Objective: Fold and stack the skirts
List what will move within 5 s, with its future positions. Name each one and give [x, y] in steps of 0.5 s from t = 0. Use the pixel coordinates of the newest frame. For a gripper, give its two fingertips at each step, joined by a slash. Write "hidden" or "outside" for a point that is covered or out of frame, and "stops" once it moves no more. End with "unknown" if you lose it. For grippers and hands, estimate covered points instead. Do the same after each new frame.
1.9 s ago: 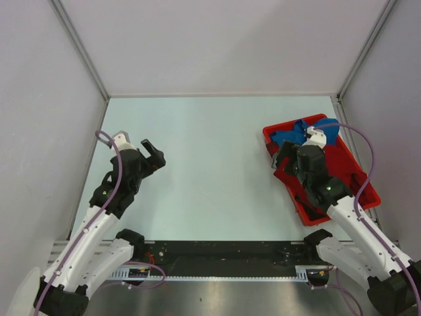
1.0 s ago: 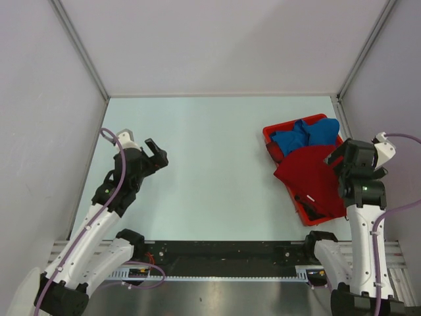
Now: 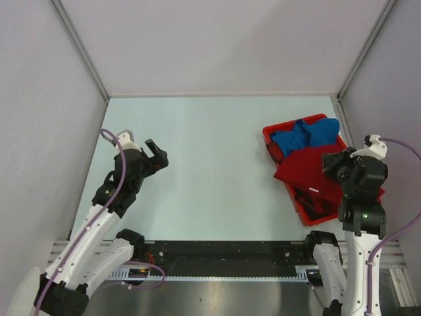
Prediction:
red pleated skirt: [317, 172] [296, 137] [238, 150] [212, 159] [212, 161] [212, 161] [212, 161] [212, 161] [208, 161] [195, 167] [194, 167]
robot's left gripper: [144, 162]/[164, 153] [145, 163]/[165, 154] [144, 164]/[163, 154] [136, 173]/[153, 159] [160, 180]/[177, 168] [173, 174]/[185, 167] [173, 177]/[184, 170] [180, 174]/[180, 174] [175, 148]/[175, 148] [170, 133]/[170, 133] [172, 135]/[172, 135]
robot's right gripper: [326, 155]/[326, 155] [310, 111]/[310, 111] [224, 120]/[224, 120] [202, 148]/[215, 145] [215, 145]/[237, 143] [250, 163]/[271, 165] [254, 162]/[275, 164] [254, 163]/[276, 165] [236, 175]/[257, 170] [209, 193]/[227, 183] [200, 202]/[220, 195]

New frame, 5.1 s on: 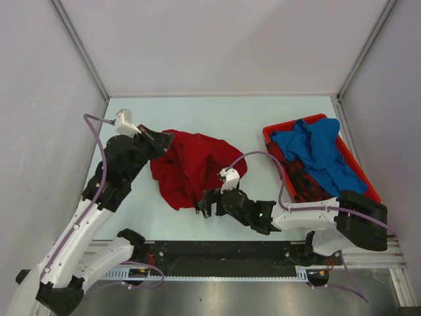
red pleated skirt: [194, 167] [194, 167] [190, 168] [176, 154] [185, 131] [187, 91] [192, 119] [196, 146] [197, 147] [198, 150] [201, 155]
robot's left gripper: [172, 134]/[172, 134] [169, 136]/[169, 136] [161, 130]/[161, 130] [130, 100]/[130, 100] [143, 73]/[143, 73] [140, 45]/[140, 45] [145, 178]/[158, 166] [157, 163]/[169, 150] [185, 163]/[196, 151] [184, 183]/[197, 174] [176, 214]/[193, 207]
robot's right gripper: [200, 203]/[219, 196] [206, 203]/[213, 202] [232, 181]/[232, 181] [252, 124]/[252, 124] [245, 85]/[245, 85] [239, 64]/[239, 64] [226, 190]/[247, 179] [218, 172]/[239, 168] [207, 178]/[225, 174] [212, 186]/[230, 181] [229, 205]/[247, 197]

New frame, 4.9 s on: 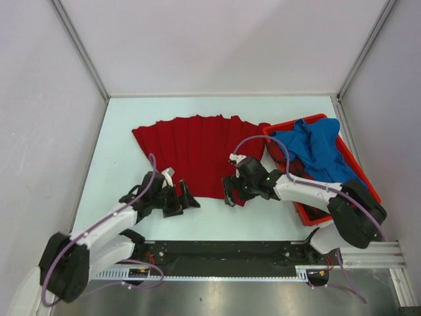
red pleated skirt: [201, 155] [201, 156] [200, 160] [200, 165] [201, 171] [201, 171] [200, 172] [200, 175] [196, 181] [199, 183] [208, 179]
robot's left gripper: [183, 212]/[199, 205] [158, 203]/[176, 192] [169, 193]/[169, 193] [176, 217]/[176, 217] [163, 219]/[183, 209] [141, 189]/[156, 172] [142, 179]/[152, 166] [150, 171]/[150, 171] [133, 177]/[133, 177] [162, 159]/[162, 159] [200, 146]/[200, 146]
robot's right gripper: [226, 202]/[244, 195] [237, 191]/[258, 189] [238, 190]/[259, 190] [240, 190]/[261, 186] [223, 198]/[241, 187] [173, 222]/[185, 205] [171, 225]/[179, 213] [175, 219]/[176, 218] [157, 235]/[157, 234] [170, 221]/[170, 220] [202, 209]/[202, 208]

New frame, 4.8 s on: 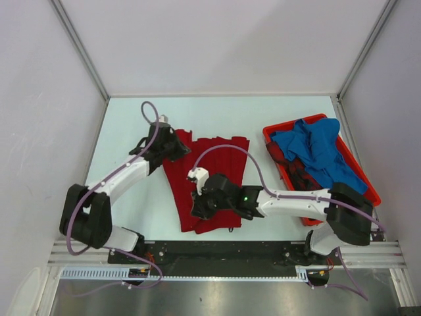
red pleated skirt: [207, 180] [210, 179] [214, 178] [216, 178] [216, 178] [216, 178] [214, 177] [207, 178] [196, 181] stops
robot's left gripper: [189, 150]/[189, 150] [218, 142]/[218, 142] [231, 149]/[231, 149] [229, 150]/[243, 148] [218, 138]/[238, 135] [179, 160]/[197, 152] [186, 163]/[200, 155] [185, 174]/[194, 168] [179, 209]/[194, 199] [156, 198]/[173, 185] [147, 171]/[166, 158]
robot's right gripper: [192, 213]/[192, 213] [215, 205]/[216, 204] [225, 208]/[225, 208] [226, 211]/[241, 208] [236, 202]/[255, 200] [237, 177]/[257, 180] [227, 162]/[246, 162] [202, 159]/[218, 151] [183, 173]/[193, 158] [184, 159]/[197, 144] [205, 157]/[224, 149]

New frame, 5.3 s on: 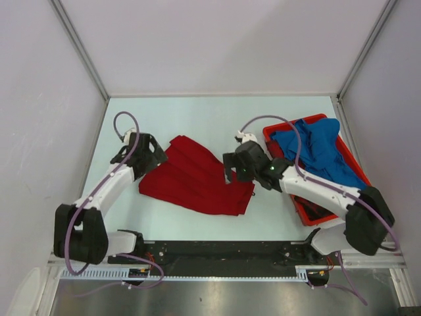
red pleated skirt: [196, 181] [195, 181] [193, 178] [205, 180] [217, 181] [226, 182] [228, 182] [228, 182] [229, 181] [225, 180] [218, 180]
robot's left gripper: [145, 171]/[164, 158] [152, 176]/[170, 166] [153, 177]/[170, 166] [151, 178]/[168, 166] [164, 172]/[182, 163] [176, 196]/[192, 189] [174, 201]/[191, 195] [186, 212]/[191, 210] [189, 199]/[189, 199] [189, 192]/[189, 192] [191, 192]/[191, 192]
robot's right gripper: [224, 175]/[246, 172] [233, 198]/[253, 199] [229, 193]/[241, 195] [234, 191]/[237, 192] [259, 182]/[263, 182] [265, 174]/[269, 174] [267, 175]/[271, 175] [268, 175]/[272, 175] [268, 175]/[272, 174] [263, 175]/[267, 175] [230, 175]/[234, 174]

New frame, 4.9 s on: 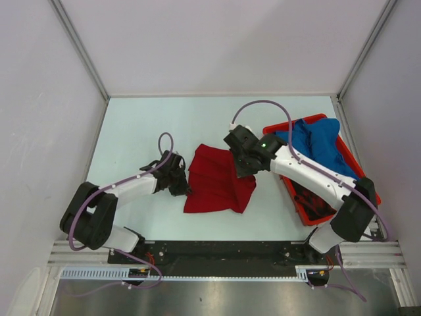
red pleated skirt: [218, 180] [215, 180] [212, 181] [211, 181] [211, 181] [211, 181] [210, 181] [209, 182] [210, 183] [213, 185] [214, 186]
robot's left gripper: [191, 192]/[191, 192] [190, 190]/[190, 190] [188, 187]/[190, 187] [183, 188]/[187, 187] [174, 182]/[191, 176] [214, 180]/[233, 179] [197, 194]/[217, 192] [190, 190]/[210, 185] [187, 182]/[206, 177] [172, 194]/[191, 187] [185, 208]/[200, 201]
robot's right gripper: [240, 174]/[243, 173] [214, 175]/[217, 174] [204, 176]/[209, 175] [192, 171]/[211, 167] [228, 153]/[251, 153] [247, 157]/[270, 159] [228, 161]/[248, 159] [207, 170]/[222, 168] [213, 180]/[228, 180] [224, 161]/[241, 160] [224, 159]/[241, 158]

